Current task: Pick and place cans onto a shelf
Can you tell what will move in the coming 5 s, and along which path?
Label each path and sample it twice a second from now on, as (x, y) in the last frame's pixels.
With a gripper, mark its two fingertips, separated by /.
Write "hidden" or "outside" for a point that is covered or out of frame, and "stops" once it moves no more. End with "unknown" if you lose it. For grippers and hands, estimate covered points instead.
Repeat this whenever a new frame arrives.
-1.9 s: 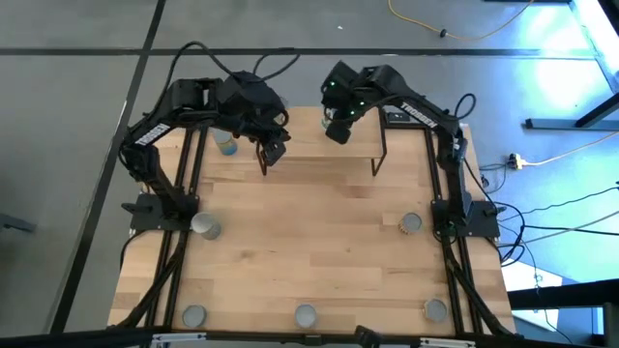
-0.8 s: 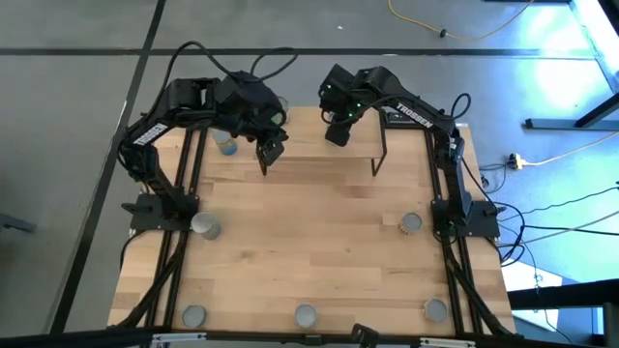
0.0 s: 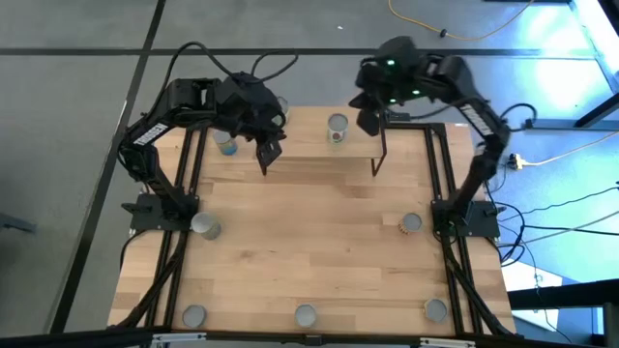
white labelled can: (337, 129) (337, 129) hidden hidden hidden hidden hidden (322, 110) stops
robot's left gripper: (285, 132)/(287, 136) (328, 143)/(328, 143) (349, 146)/(349, 146) (344, 131)/(344, 131) (337, 119)/(337, 119) (331, 114)/(331, 114) (333, 113)/(333, 113) (301, 110)/(301, 110) (293, 115)/(293, 115) stops
robot's right gripper: (350, 105)/(350, 105) (385, 92)/(385, 91) (401, 90)/(401, 89) (401, 93)/(402, 92) (401, 94)/(402, 93) (402, 94)/(402, 94) (397, 83)/(397, 83) (354, 104)/(354, 104) (343, 102)/(343, 102) (337, 103)/(338, 103) (329, 102)/(329, 102)

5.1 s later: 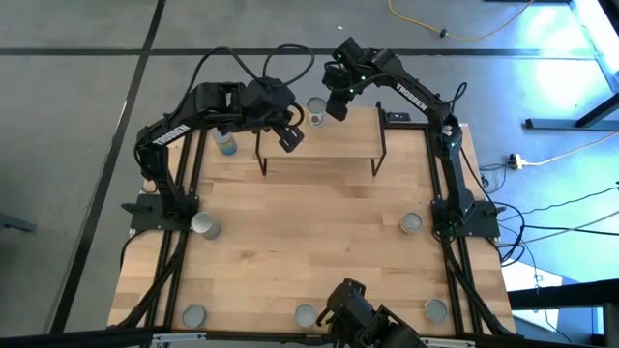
robot's left gripper: (293, 114)/(293, 114) (293, 114)/(293, 114) (288, 121)/(289, 122) (282, 150)/(286, 154) (275, 202)/(277, 206) (243, 180)/(248, 183) (225, 141)/(230, 142) (224, 133)/(229, 133) (225, 135)/(230, 136) (226, 138)/(231, 139) (227, 140)/(231, 141)
robot's right gripper: (327, 104)/(327, 104) (324, 101)/(324, 101) (342, 89)/(342, 89) (364, 86)/(365, 86) (395, 91)/(395, 91) (404, 97)/(404, 97) (402, 105)/(402, 104) stops

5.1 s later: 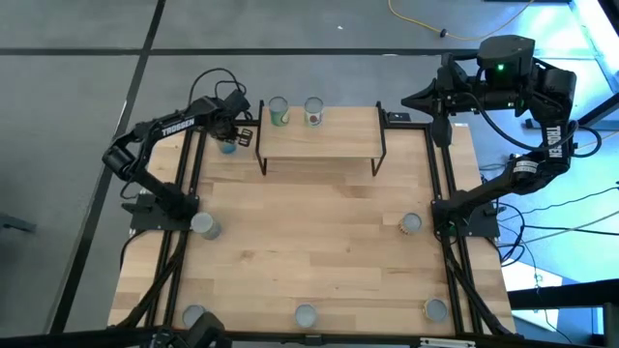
blue and yellow can: (224, 140) (227, 131) (230, 122) (251, 110) (291, 128) (289, 134) (290, 136) (287, 136) (282, 138) (279, 137) (278, 136)
robot's left gripper: (227, 141)/(229, 141) (229, 141)/(229, 141) (231, 120)/(231, 120) (246, 102)/(246, 102) (287, 128)/(287, 128) (288, 136)/(288, 136) (291, 138)/(291, 138) (288, 132)/(288, 132) (284, 137)/(284, 137) stops

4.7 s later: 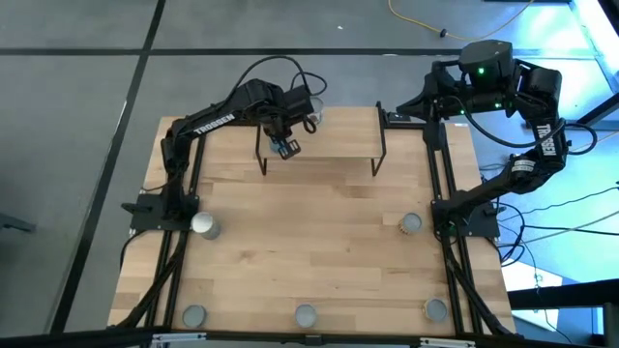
robot's left gripper: (283, 136)/(283, 136) (282, 135)/(283, 135) (284, 136)/(286, 139) (278, 139)/(280, 141) (243, 156)/(246, 158) (203, 202)/(205, 203) (202, 222)/(205, 223) (208, 228)/(211, 230) (209, 228)/(212, 231) (210, 227)/(211, 229) (216, 229)/(216, 229)
robot's right gripper: (397, 111)/(397, 110) (397, 111)/(397, 110) (396, 110)/(396, 110) (397, 112)/(397, 112) (405, 122)/(405, 122) (409, 118)/(409, 118) (408, 115)/(408, 114) stops

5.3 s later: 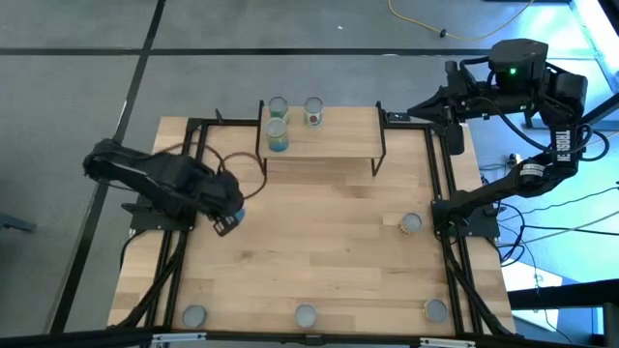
blue and yellow can: (229, 211) (289, 187) (305, 145) (311, 144) (314, 146) (318, 155) (321, 176) (325, 197) (324, 200) (322, 205) (322, 211)
robot's left gripper: (224, 212)/(224, 212) (278, 187)/(278, 187) (294, 151)/(294, 151) (302, 149)/(302, 149) (304, 148)/(304, 148) (306, 169)/(306, 169) (306, 193)/(306, 193) (310, 198)/(310, 198) (306, 196)/(306, 196) (306, 199)/(306, 199) (305, 204)/(305, 204)
robot's right gripper: (407, 113)/(407, 113) (408, 115)/(408, 114) (408, 117)/(408, 116) (403, 117)/(403, 117) (401, 117)/(401, 117) (403, 123)/(403, 122) (387, 138)/(386, 136) (362, 159)/(360, 156) (349, 163)/(348, 160) (347, 164)/(345, 161) (337, 183)/(334, 179)

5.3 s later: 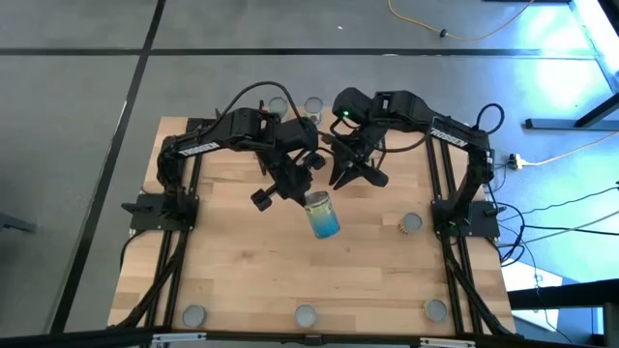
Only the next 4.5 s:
blue and yellow can: (321, 215) (321, 216) (318, 212) (311, 198) (312, 184) (312, 151) (312, 146) (312, 140) stops
robot's left gripper: (305, 206)/(305, 206) (304, 207)/(304, 207) (302, 202)/(302, 202) (297, 192)/(297, 192) (298, 180)/(298, 180) (299, 153)/(299, 153) (299, 141)/(299, 141) stops
robot's right gripper: (335, 190)/(331, 186) (333, 195)/(328, 191) (328, 188)/(324, 184) (326, 182)/(323, 178) (334, 169)/(332, 164) (352, 147)/(351, 141) (360, 146)/(358, 141) (360, 147)/(359, 141) stops

